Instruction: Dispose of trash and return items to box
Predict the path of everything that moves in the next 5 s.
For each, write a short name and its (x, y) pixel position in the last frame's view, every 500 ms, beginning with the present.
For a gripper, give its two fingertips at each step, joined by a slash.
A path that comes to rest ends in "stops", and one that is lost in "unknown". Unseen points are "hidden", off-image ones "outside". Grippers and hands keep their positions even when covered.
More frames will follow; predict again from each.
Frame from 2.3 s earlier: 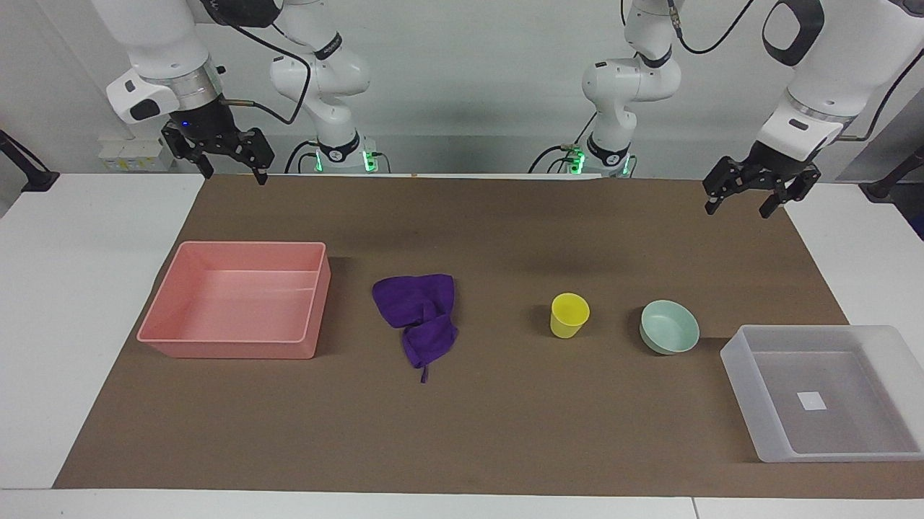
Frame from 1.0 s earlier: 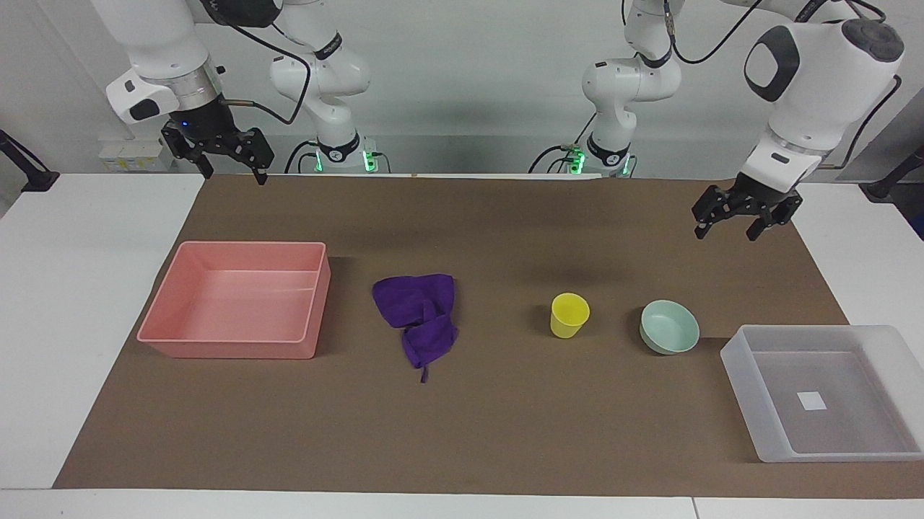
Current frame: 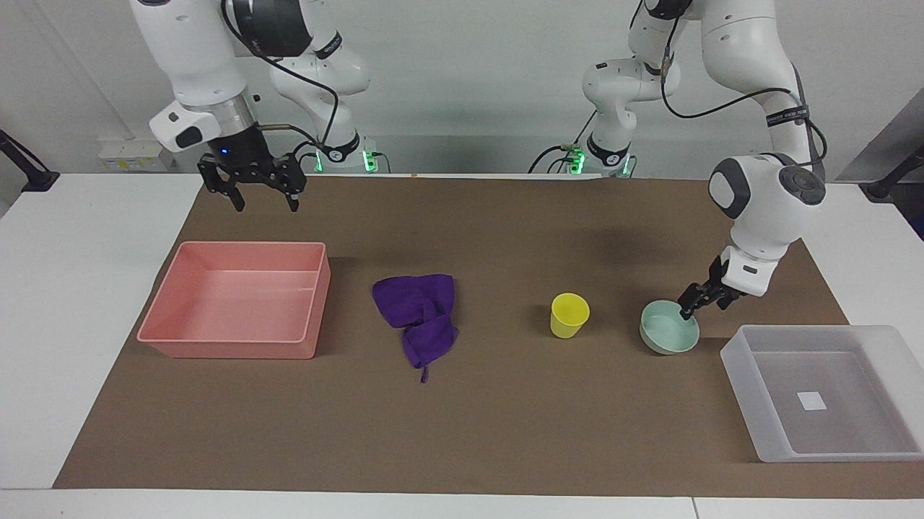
purple cloth: (419, 316) (419, 316) (419, 316) (417, 319) (411, 316) (384, 291) (306, 268) (221, 276) (233, 294) (258, 302) (268, 301)
mint green bowl: (668, 327) (669, 328) (680, 327) (730, 335) (811, 370) (838, 393) (821, 393) stops
robot's left gripper: (686, 319)/(720, 309) (681, 329)/(700, 322) (693, 323)/(694, 323) (749, 319)/(750, 318) (840, 358)/(841, 357) (858, 381)/(859, 381) (839, 382)/(842, 380) (838, 373)/(875, 365) (769, 330)/(819, 329) (646, 311)/(692, 314) (581, 305)/(623, 309)
robot's right gripper: (244, 208)/(294, 209) (351, 281)/(397, 277) (411, 322)/(450, 315) (406, 322)/(438, 316) (415, 311)/(419, 310) (397, 276)/(401, 276) (305, 244)/(309, 244) (214, 262)/(218, 262) (232, 282)/(236, 283) (257, 299)/(270, 300) (222, 275)/(267, 279)

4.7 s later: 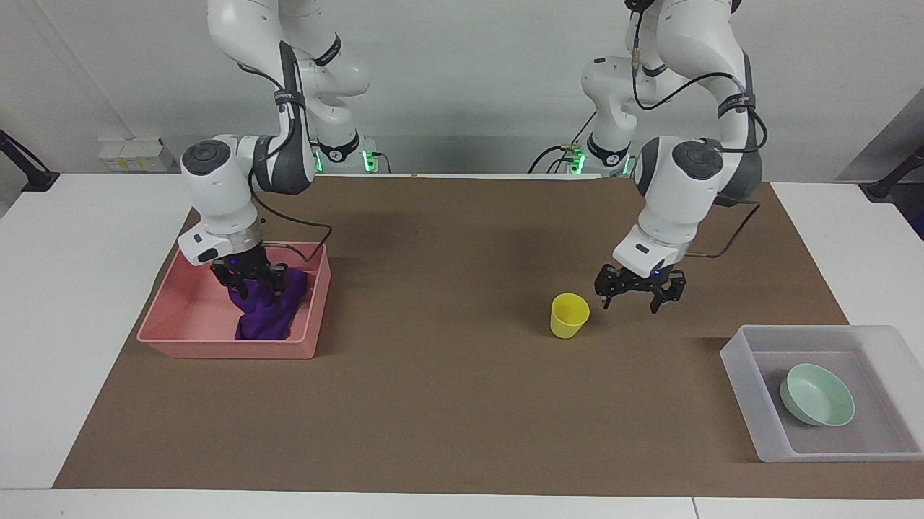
yellow cup: (569, 314) (569, 314) (567, 316) (618, 317) (739, 328) (823, 348) (831, 373) (820, 379) stops
robot's left gripper: (607, 308)/(651, 311) (570, 308)/(611, 312) (577, 318)/(584, 318) (626, 318)/(627, 318) (758, 327)/(759, 327) (843, 347)/(844, 347) (845, 370)/(846, 370) (834, 378)/(835, 377) (828, 378)/(851, 372) (801, 331)/(855, 335) (697, 250)/(751, 257)
robot's right gripper: (247, 297)/(275, 300) (207, 241)/(255, 247) (176, 172)/(228, 179) (176, 175)/(227, 182) (179, 178)/(230, 185) (180, 178)/(231, 185) (184, 179)/(235, 185) stops

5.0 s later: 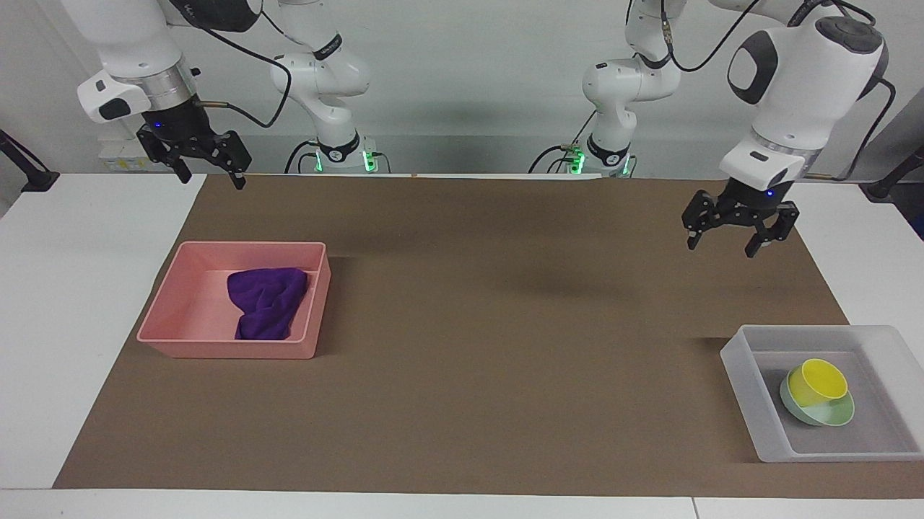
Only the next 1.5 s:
robot's left gripper: (696, 248)/(750, 255) (698, 213)/(753, 220) (687, 208)/(741, 216) (694, 203)/(747, 210)

